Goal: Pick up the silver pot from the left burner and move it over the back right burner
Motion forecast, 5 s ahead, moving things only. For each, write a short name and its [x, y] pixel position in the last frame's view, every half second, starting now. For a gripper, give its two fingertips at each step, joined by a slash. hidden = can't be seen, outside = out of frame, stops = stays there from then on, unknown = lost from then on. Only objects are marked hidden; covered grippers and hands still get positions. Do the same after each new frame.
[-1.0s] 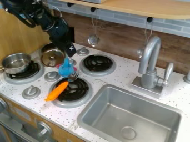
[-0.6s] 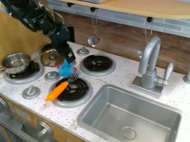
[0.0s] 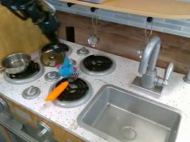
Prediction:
silver pot: [16, 63] [16, 63] [16, 63] [16, 63] [16, 63] [17, 62] [21, 56] [24, 51] [23, 47] [48, 53] [58, 50]
black robot gripper: [57, 46]/[52, 42] [30, 53]/[24, 48] [19, 63]/[10, 61] [14, 72]/[5, 70] [14, 75]/[5, 73] [15, 75]/[10, 73] [18, 70]/[11, 69] [20, 67]/[13, 66] [19, 63]/[12, 62] [44, 66]/[38, 65] [58, 61]/[52, 60]

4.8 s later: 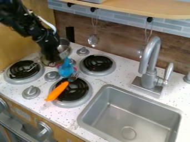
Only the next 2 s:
silver pot: [55, 50] [63, 49] [75, 53] [81, 54] [87, 55]
black robot gripper: [54, 62]/[49, 60] [63, 61]/[58, 59] [74, 63]/[69, 62] [80, 64]/[75, 63] [86, 65]/[81, 64]

